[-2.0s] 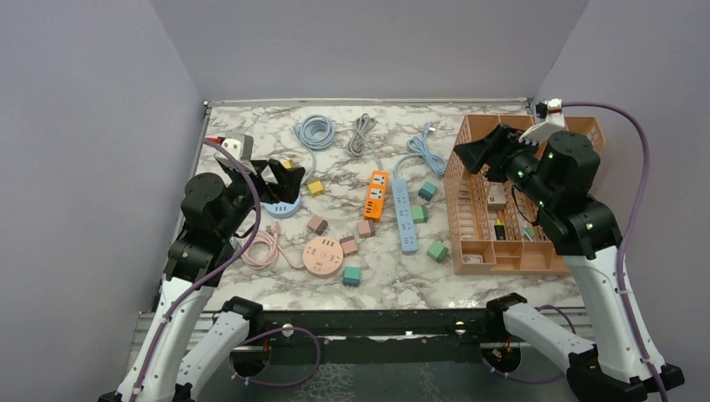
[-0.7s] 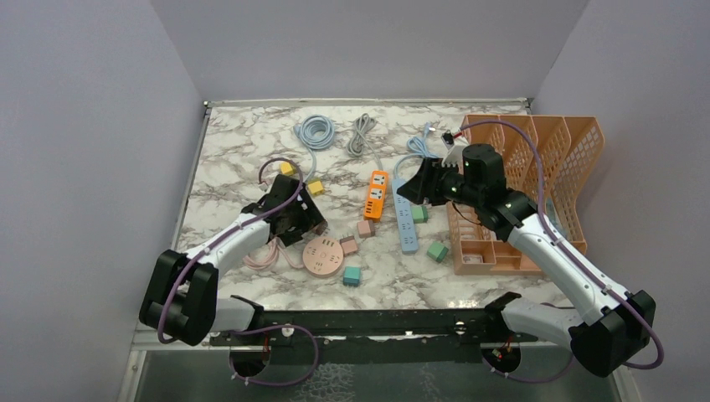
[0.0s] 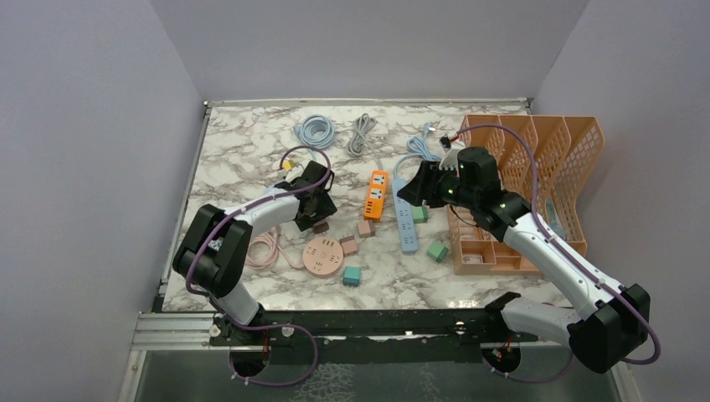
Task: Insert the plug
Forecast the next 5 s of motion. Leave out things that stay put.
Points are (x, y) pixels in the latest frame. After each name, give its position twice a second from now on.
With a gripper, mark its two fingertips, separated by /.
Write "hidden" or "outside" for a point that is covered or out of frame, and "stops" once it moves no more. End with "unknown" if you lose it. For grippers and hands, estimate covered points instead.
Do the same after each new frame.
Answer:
pink plug cube: (321, 225) (323, 224) (324, 224) (343, 202) hidden (345, 195) (349, 189) (359, 190) (354, 197) (349, 198) (314, 183)
robot's left gripper: (313, 224)/(330, 213) (317, 221)/(334, 215) (319, 221)/(331, 219) (340, 194)/(352, 188) (344, 194)/(353, 185) (339, 196)/(354, 180) (326, 175)/(348, 170) (348, 184)/(354, 189) (351, 189)/(353, 191) (352, 196)/(352, 198) (309, 178)/(316, 177)
robot's right gripper: (399, 193)/(413, 192) (399, 192)/(413, 192) (399, 198)/(412, 200) (360, 215)/(378, 210) (342, 197)/(357, 197) (343, 192)/(349, 192) (362, 183)/(365, 181) (362, 190)/(362, 187) (358, 195)/(356, 192) (355, 196)/(354, 191) (377, 164)/(393, 162)

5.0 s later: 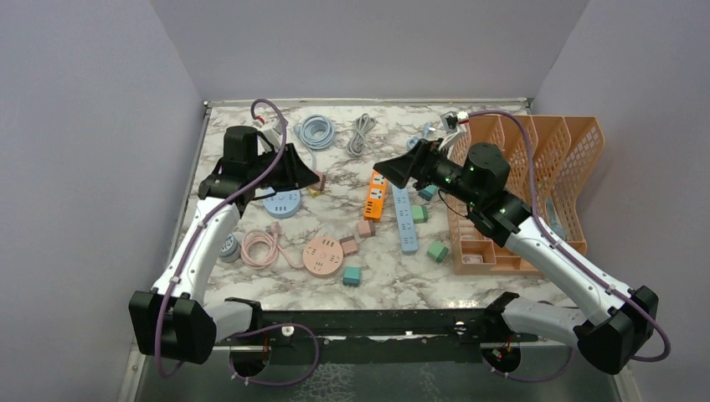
pink plug cube: (316, 183) (273, 187) (271, 195) (271, 194) (271, 193) (271, 191) (271, 193) (271, 191) (272, 195) hidden hidden
robot's left gripper: (313, 178)/(319, 178) (268, 182)/(276, 182) (266, 190)/(274, 190) (266, 189)/(274, 189) (266, 188)/(274, 188) (266, 183)/(274, 183) (266, 188)/(274, 188) (268, 186)/(276, 186) (265, 193)/(273, 191) (267, 200)/(274, 197) (272, 203)/(279, 200)
robot's right gripper: (376, 164)/(392, 162) (374, 175)/(393, 175) (365, 181)/(384, 180) (362, 179)/(381, 178) (362, 180)/(381, 179) (362, 182)/(381, 181) (364, 186)/(383, 185) (365, 187)/(384, 186) (365, 186)/(384, 185) (365, 186)/(383, 185) (367, 195)/(386, 196)

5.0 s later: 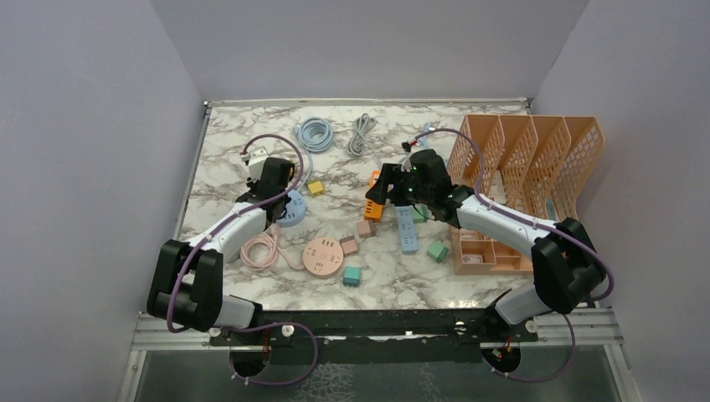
pink plug cube: hidden hidden hidden hidden hidden hidden (302, 217) (300, 214) (281, 200) (266, 198) (261, 198)
round blue power strip: (288, 208) (300, 210) (307, 214) (309, 216) (311, 217) (312, 217) (312, 217) (310, 214) (292, 200) (277, 199) (272, 200)
yellow plug cube: (316, 188) (319, 190) (327, 193) stops
robot's left gripper: (272, 203)/(279, 200) (279, 201)/(286, 199) (289, 208)/(297, 205) (295, 216)/(303, 213) (291, 220)/(315, 214) (294, 219)/(313, 212) (298, 218)/(308, 214) (295, 215)/(303, 213) (273, 200)/(281, 197) (255, 204)/(267, 200) (246, 197)/(269, 189)
robot's right gripper: (367, 195)/(385, 195) (369, 196)/(386, 198) (364, 204)/(380, 206) (359, 209)/(375, 212) (363, 205)/(378, 209) (369, 204)/(384, 208) (370, 203)/(387, 203) (372, 204)/(388, 201) (359, 194)/(374, 193) (330, 193)/(351, 191) (325, 192)/(345, 193)

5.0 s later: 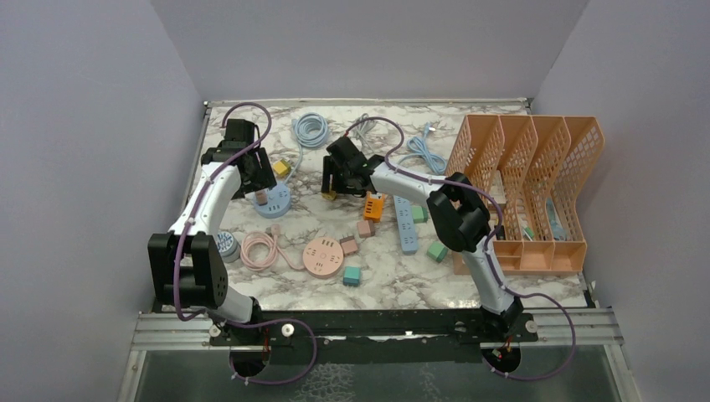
yellow plug cube: (330, 194) (331, 194) (333, 194) (334, 194) (335, 202) hidden hidden (300, 200) (286, 192) (282, 191) (279, 192)
robot's left gripper: (245, 195)/(269, 187) (257, 194)/(280, 185) (277, 202)/(297, 193) (313, 210)/(330, 201) (317, 211)/(333, 199) (324, 204)/(329, 200) (319, 204)/(325, 200) (298, 200)/(305, 197) (278, 188)/(286, 186) stops
robot's right gripper: (323, 191)/(343, 192) (327, 191)/(341, 193) (327, 192)/(339, 195) (322, 187)/(332, 195) (322, 200)/(330, 211) (321, 199)/(328, 210) (328, 192)/(344, 206) (356, 179)/(371, 185) (368, 178)/(385, 179) (372, 176)/(389, 175) (374, 175)/(391, 174)

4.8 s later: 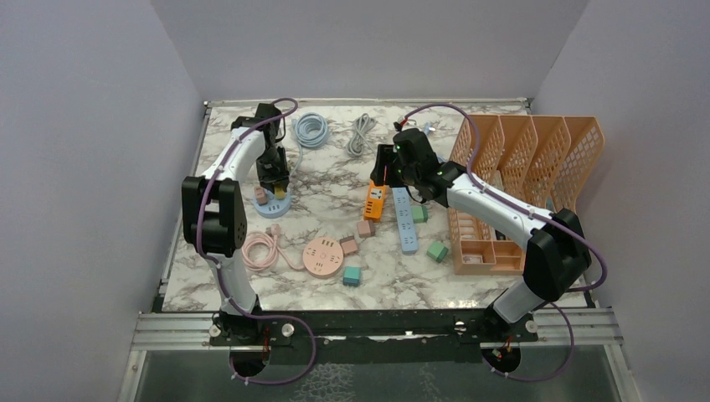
robot's left gripper: (276, 191)/(284, 190) (275, 191)/(283, 189) (275, 192)/(282, 190) (276, 197)/(283, 195) (275, 194)/(284, 192) (271, 175)/(287, 171) (290, 199)/(306, 196) (297, 198)/(313, 196) (303, 196)/(319, 194) (305, 192)/(321, 191) (310, 190)/(327, 189)
robot's right gripper: (372, 175)/(389, 175) (374, 175)/(391, 174) (374, 174)/(391, 174) (374, 175)/(391, 174) (374, 175)/(392, 175) (378, 177)/(399, 177) (391, 208)/(410, 208) (413, 217)/(429, 219) (413, 215)/(435, 218) (411, 214)/(430, 216) (407, 205)/(424, 207)

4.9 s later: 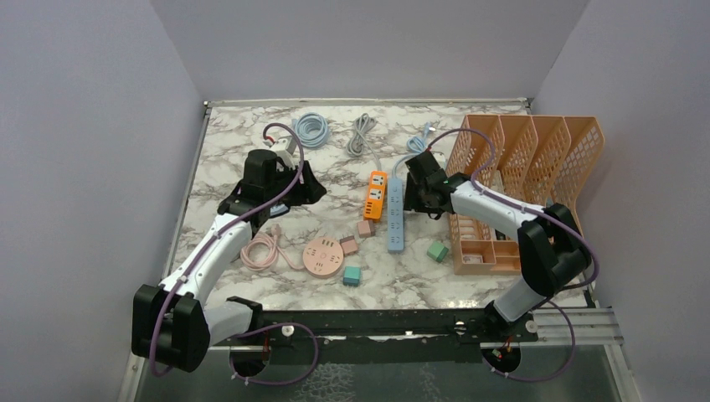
green plug cube: hidden hidden (357, 190) (357, 187) (359, 196) (362, 203) (365, 206) (382, 201) (397, 195) stops
robot's left gripper: (309, 190)/(326, 190) (326, 189)/(349, 197) (349, 179)/(364, 199) (358, 182)/(364, 192) (355, 192)/(361, 203) (357, 199)/(362, 211) (357, 201)/(362, 213) (327, 176)/(353, 194) (301, 185)/(331, 183) stops
robot's right gripper: (408, 206)/(425, 208) (365, 197)/(378, 199) (351, 190)/(357, 198) (351, 187)/(358, 198) (356, 186)/(370, 190) (356, 197)/(368, 199) (357, 206)/(361, 207) (387, 190)/(394, 190) (394, 194)/(402, 193) stops

